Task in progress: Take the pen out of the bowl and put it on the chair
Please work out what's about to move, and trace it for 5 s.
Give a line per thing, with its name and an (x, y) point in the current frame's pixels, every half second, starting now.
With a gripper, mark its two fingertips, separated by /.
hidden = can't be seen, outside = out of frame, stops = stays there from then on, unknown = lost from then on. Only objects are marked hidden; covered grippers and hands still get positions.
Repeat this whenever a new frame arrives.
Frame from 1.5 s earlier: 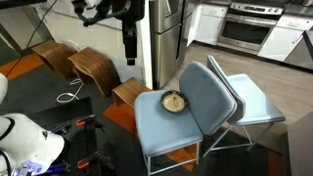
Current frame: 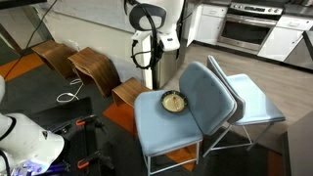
gripper: (154, 70)/(160, 58) (169, 72)/(178, 63) (172, 75)/(184, 71) (171, 88)/(182, 84) (171, 89)/(182, 84) (170, 92)/(180, 89) (169, 100)/(180, 99) (172, 103)/(183, 102) (171, 104)/(182, 103) (171, 106)/(179, 106) (174, 107)/(176, 107)

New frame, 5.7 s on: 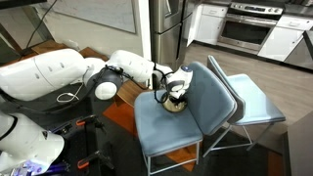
orange pen: (176, 103) (180, 106) (180, 104) (178, 104) (176, 106) (176, 113) (178, 123) (173, 127) stops
gripper: (176, 105)/(177, 105) (180, 108)/(182, 108) (181, 107)/(183, 106) (179, 107)/(180, 106) (175, 106)/(176, 105) (176, 116)/(178, 116) (178, 126)/(180, 126) (171, 130)/(173, 130) (168, 131)/(173, 132) (163, 127)/(174, 127) (163, 127)/(175, 127)

